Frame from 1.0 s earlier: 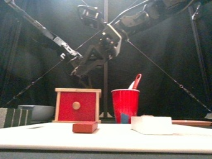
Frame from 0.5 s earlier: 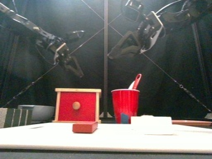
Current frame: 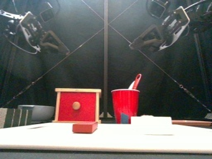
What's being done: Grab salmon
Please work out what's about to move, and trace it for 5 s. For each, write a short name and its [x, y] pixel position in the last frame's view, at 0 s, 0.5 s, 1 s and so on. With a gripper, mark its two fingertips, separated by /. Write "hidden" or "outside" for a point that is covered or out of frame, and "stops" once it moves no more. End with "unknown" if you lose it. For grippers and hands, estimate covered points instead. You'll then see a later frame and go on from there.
left gripper: [67, 55]/[69, 53] [64, 50]/[65, 48] [64, 50]/[65, 48] [64, 50]/[65, 49] [64, 50]/[65, 49] [64, 50]/[65, 49] [66, 51]/[68, 50] [70, 53]/[71, 51] [74, 52]/[76, 50] stops
right gripper: [130, 46]/[131, 48] [136, 45]/[137, 47] [137, 48]/[138, 50] [138, 50]/[139, 51] [138, 50]/[139, 52] [138, 51]/[139, 52] [136, 49]/[137, 51] [132, 47]/[133, 49] [130, 46]/[131, 47] [130, 49]/[132, 50] [124, 56]/[127, 58]

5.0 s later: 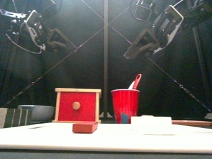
left gripper: [75, 52]/[77, 50] [87, 62]/[88, 60] [97, 72]/[98, 70] [101, 77]/[103, 76] [117, 62]/[118, 61] [119, 61]/[120, 59] [89, 82]/[91, 81] [76, 89]/[78, 88] [74, 98]/[79, 97] [72, 108]/[87, 107] [69, 119]/[96, 117]
right gripper: [124, 56]/[127, 58] [135, 61]/[137, 63] [145, 67]/[148, 69] [151, 72]/[154, 74] [152, 72]/[154, 74] [154, 74]/[156, 76] [154, 75]/[157, 77] [156, 77]/[159, 79] [162, 84]/[165, 86] [164, 85]/[167, 87] [167, 86]/[170, 88]

